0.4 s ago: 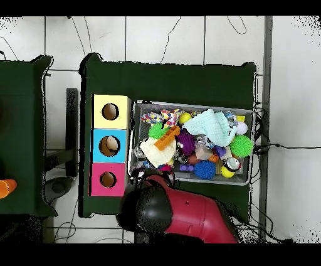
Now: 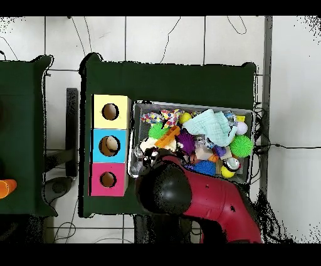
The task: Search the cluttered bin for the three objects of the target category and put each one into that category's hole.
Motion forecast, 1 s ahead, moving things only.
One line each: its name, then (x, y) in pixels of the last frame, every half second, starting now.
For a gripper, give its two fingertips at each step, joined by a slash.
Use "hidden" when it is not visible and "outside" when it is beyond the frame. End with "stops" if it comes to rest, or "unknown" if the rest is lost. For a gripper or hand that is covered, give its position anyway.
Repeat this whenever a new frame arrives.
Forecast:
gripper: (161, 150)/(174, 151) (169, 123)/(182, 124) (175, 102)/(188, 103)

